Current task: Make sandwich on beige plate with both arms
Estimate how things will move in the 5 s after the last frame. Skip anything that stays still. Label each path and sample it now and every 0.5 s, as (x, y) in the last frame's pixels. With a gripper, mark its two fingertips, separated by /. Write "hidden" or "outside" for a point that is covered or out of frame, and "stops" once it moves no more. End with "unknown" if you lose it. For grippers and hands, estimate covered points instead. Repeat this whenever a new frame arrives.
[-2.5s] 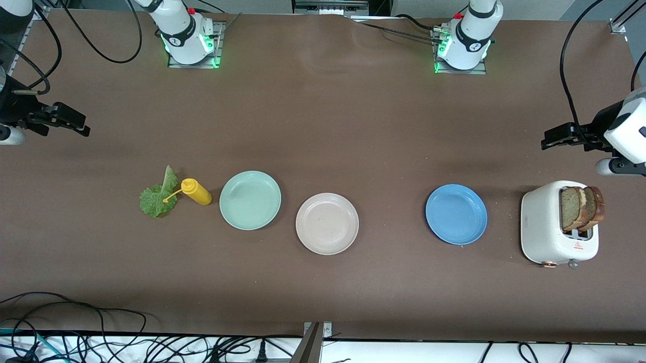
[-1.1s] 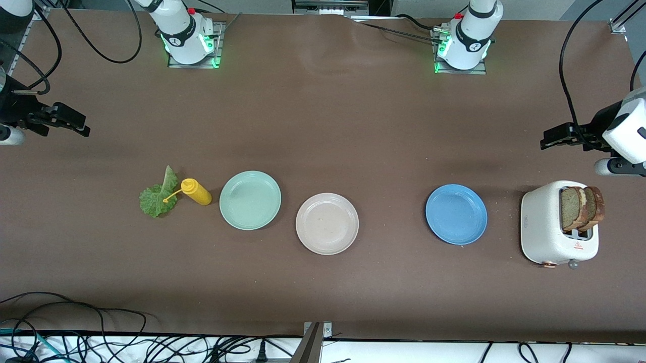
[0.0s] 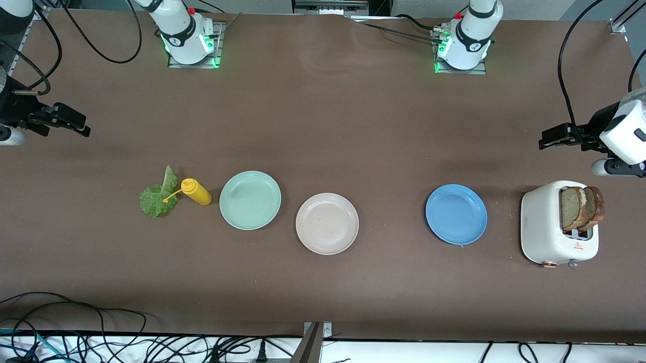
robot's left gripper: (541, 145)/(580, 146) (541, 145)/(580, 146) (541, 145)/(580, 146) (541, 145)/(580, 146) (541, 145)/(580, 146) (544, 145)/(583, 146) (559, 145)/(601, 146) (573, 149)/(614, 152) (569, 165)/(611, 170) (557, 183)/(595, 189) (557, 187)/(594, 193)

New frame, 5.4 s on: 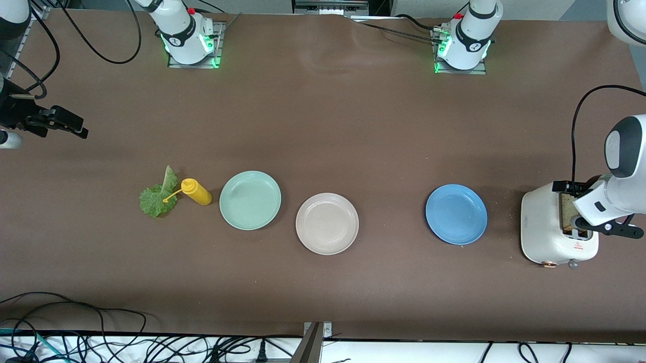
brown bread slice: (573, 209) (573, 209) (573, 209) (574, 210) (587, 210) (588, 202) (507, 187) (434, 187) (362, 188) (336, 207) (325, 214)
robot's left gripper: (560, 189)/(598, 195) (559, 195)/(597, 201) (559, 196)/(589, 201) (573, 199)/(580, 200) (597, 202)/(602, 202) (604, 181)/(608, 182) (513, 169)/(517, 170) (428, 167)/(431, 166) (367, 178)/(369, 177) (333, 197)/(335, 196) (324, 203)/(326, 202)

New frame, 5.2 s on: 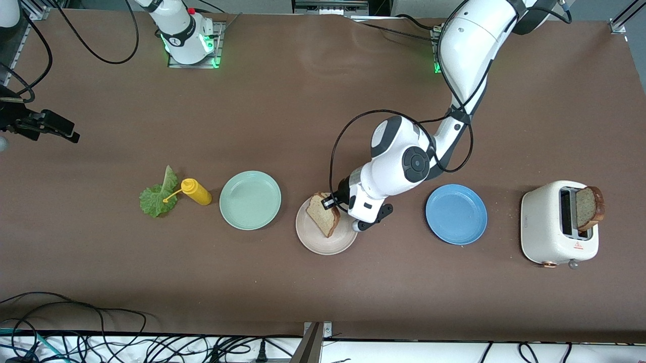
robot's left gripper: (323, 203)/(325, 202) (320, 206)/(322, 205) (320, 208)/(323, 206) (317, 212)/(331, 204) (317, 206)/(341, 196) (324, 200)/(349, 190) (362, 199)/(390, 192) (404, 199)/(436, 194) (473, 181)/(512, 182) (501, 161)/(544, 162) (510, 158)/(553, 158)
robot's right gripper: (39, 137)/(76, 139) (39, 137)/(76, 139) (39, 137)/(75, 140) (39, 137)/(75, 140) (45, 137)/(81, 139) (49, 139)/(85, 141) (69, 157)/(103, 158) (81, 173)/(115, 174) (107, 181)/(138, 181) (134, 176)/(160, 177) (149, 171)/(174, 175)

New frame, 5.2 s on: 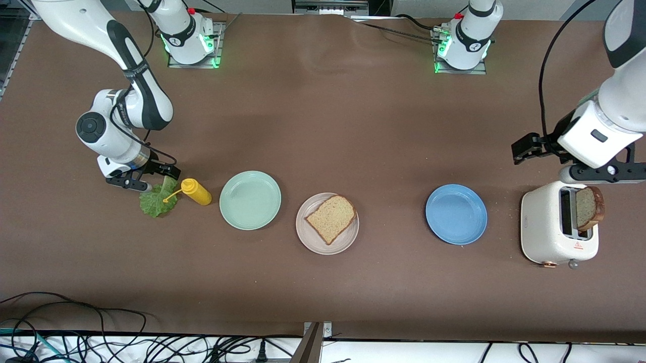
green lettuce leaf: (158, 196) (156, 198) (147, 197) (137, 196) (130, 194) (179, 186) (255, 192) (307, 206) (312, 207) (317, 208) (322, 210)
robot's left gripper: (515, 160)/(558, 159) (524, 160)/(566, 158) (529, 152)/(571, 149) (529, 150)/(571, 147) (535, 146)/(578, 147) (538, 144)/(581, 145) stops
robot's right gripper: (152, 172)/(175, 177) (164, 177)/(169, 178) (161, 179)/(162, 179) (145, 174)/(147, 175) (139, 169)/(140, 170) (191, 156)/(192, 157) (273, 170)/(275, 171) (327, 192)/(328, 193) (339, 194)/(340, 195) (335, 196)/(345, 207) (317, 188)/(333, 208)

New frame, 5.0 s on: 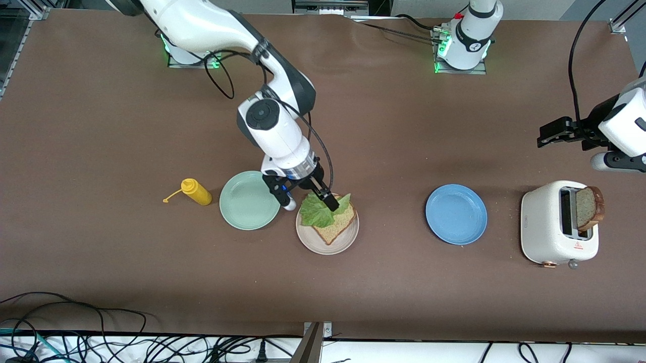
robot's right gripper: (317, 188)/(333, 208) (266, 175)/(291, 192) (185, 175)/(219, 182) (135, 182)/(170, 178) (111, 176)/(140, 164) (119, 171)/(140, 152) (136, 176)/(150, 152) (163, 193)/(174, 167) (187, 200)/(196, 174) (198, 207)/(205, 184) (204, 205)/(207, 197)

